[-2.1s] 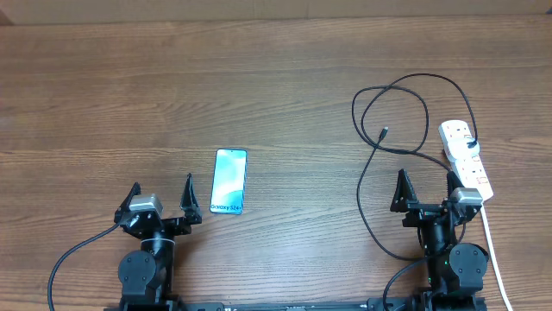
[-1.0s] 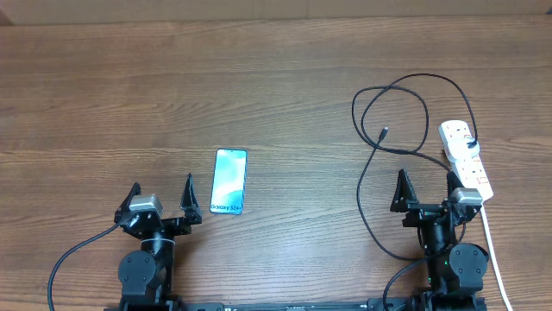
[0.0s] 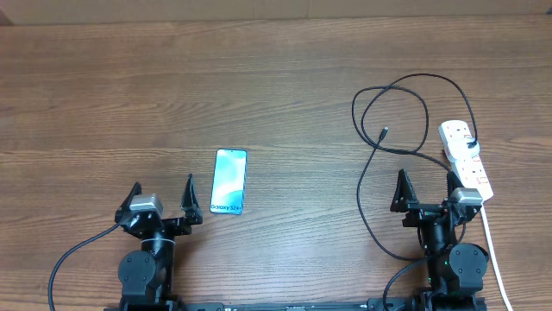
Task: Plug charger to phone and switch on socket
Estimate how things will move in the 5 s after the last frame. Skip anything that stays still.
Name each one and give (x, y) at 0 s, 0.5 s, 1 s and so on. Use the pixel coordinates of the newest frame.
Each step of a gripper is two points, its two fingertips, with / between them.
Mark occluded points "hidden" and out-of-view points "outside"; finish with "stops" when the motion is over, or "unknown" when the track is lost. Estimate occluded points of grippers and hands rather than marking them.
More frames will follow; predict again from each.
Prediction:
robot's left gripper: (141, 184)/(186, 180) (153, 184)/(198, 184) (150, 188)/(196, 189) (146, 177)/(194, 176) (156, 153)/(203, 150) (193, 147)/(237, 149) (200, 159)/(241, 160) (203, 171)/(242, 172) (204, 173)/(243, 173) (208, 171)/(246, 172) (207, 179)/(245, 181)

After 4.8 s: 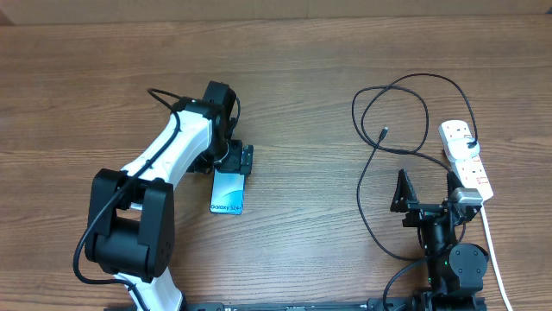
robot's left gripper: (207, 171)/(246, 172) (207, 182)/(245, 183) (207, 183)/(245, 184) (208, 184)/(241, 184) (211, 185)/(237, 185) (212, 185)/(236, 185) (213, 188)/(237, 184) (209, 190)/(246, 182) (209, 190)/(246, 181) (209, 190)/(244, 183) (209, 191)/(237, 186)

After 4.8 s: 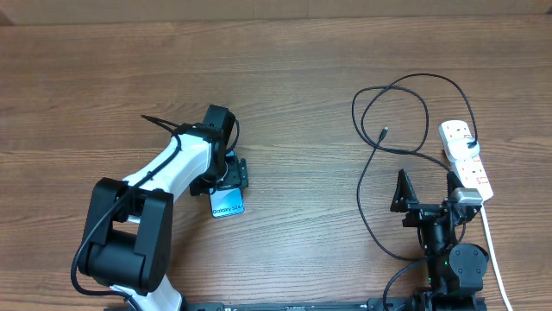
blue-screen Galaxy phone: (225, 183) (224, 184) (223, 186) (227, 185) (235, 184) (250, 187) (262, 190) (264, 187) (260, 182) (258, 173) (258, 166)
robot's left gripper: (208, 191)/(240, 185) (209, 190)/(236, 186) (210, 192)/(235, 188) (210, 190)/(235, 186) (225, 192)/(249, 185) (239, 196)/(262, 187) (251, 196)/(273, 184) (253, 196)/(275, 183) (249, 189)/(271, 179) (244, 180)/(267, 172) (245, 173)/(267, 162)
robot's right gripper: (404, 172)/(448, 174) (404, 172)/(448, 174) (404, 172)/(448, 174) (404, 172)/(448, 174) (404, 172)/(448, 174) (404, 172)/(448, 174) (404, 172)/(448, 174) (404, 172)/(448, 174) (404, 172)/(448, 174) (404, 172)/(448, 174) (370, 189)/(390, 182)

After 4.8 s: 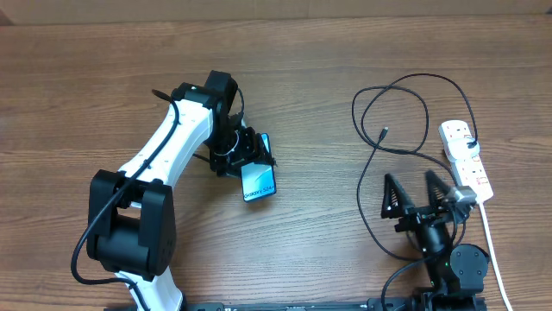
blue-screen Galaxy phone: (256, 168) (261, 163) (267, 158) (272, 153) (273, 152) (274, 147) (275, 143) (279, 144) (285, 145) stops
robot's left gripper: (245, 173)/(267, 164) (253, 169)/(273, 156) (264, 162)/(282, 146) (265, 162)/(282, 145) (265, 160)/(283, 143) (268, 155)/(284, 136) (269, 152)/(284, 133) (275, 155)/(291, 136) (278, 156)/(294, 137) (282, 155)/(299, 137) (283, 154)/(299, 136)
robot's right gripper: (387, 177)/(421, 173) (356, 206)/(368, 195) (355, 204)/(368, 198) (359, 182)/(379, 190) (327, 172)/(353, 182) (292, 153)/(316, 158) (284, 148)/(307, 156) (289, 145)/(306, 152) (290, 149)/(305, 156) (292, 148)/(303, 153) (290, 151)/(299, 154)

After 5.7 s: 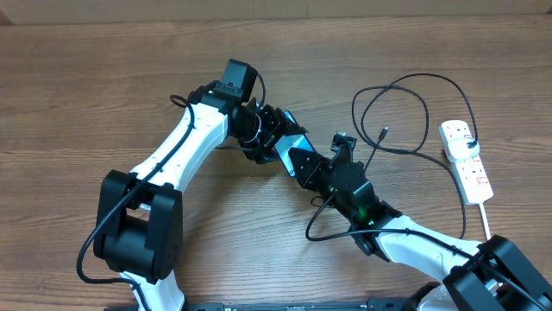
blue-screen Galaxy phone: (290, 144) (289, 144) (287, 145) (273, 141) (258, 141) (256, 141) (257, 141) (257, 142) (259, 139) (264, 132) (266, 131)
robot's left gripper: (283, 154)/(299, 136) (281, 155)/(300, 134) (277, 158)/(304, 128) (225, 145)/(258, 120) (151, 143)/(192, 113) (154, 154)/(192, 121) (207, 151)/(235, 116) (218, 150)/(243, 113) (232, 141)/(254, 108) (240, 131)/(258, 111) (252, 133)/(267, 117)
robot's right gripper: (293, 151)/(297, 153) (294, 152)/(297, 153) (295, 153)/(296, 153) (286, 156)/(286, 156) (271, 149)/(271, 149) (270, 151)/(270, 151) (272, 155)/(272, 155) (271, 154)/(271, 154) (274, 149)/(274, 149) (276, 140)/(276, 141) (276, 140)/(276, 140)

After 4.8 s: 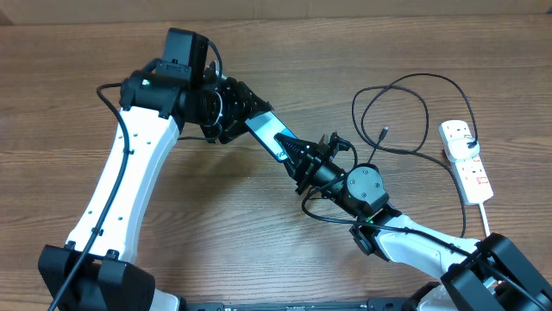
blue-screen Galaxy phone: (266, 130) (267, 132) (270, 130) (272, 130) (256, 135) (226, 145) (233, 145) (246, 151) stops
robot's left gripper: (251, 126)/(267, 111) (263, 128)/(272, 116) (267, 128)/(271, 122) (270, 127)/(270, 126) (245, 120)/(245, 120) (221, 143)/(221, 143) (231, 137)/(231, 137) (246, 147)/(247, 147) stops
robot's right gripper: (277, 139)/(277, 140) (277, 140)/(277, 140) (279, 141)/(279, 141) (283, 138)/(280, 143) (289, 148)/(288, 183) (295, 160)/(322, 180) (370, 121)/(403, 147) (372, 129)/(396, 140) (370, 135)/(388, 143) (374, 137)/(385, 143) (380, 143)/(380, 143)

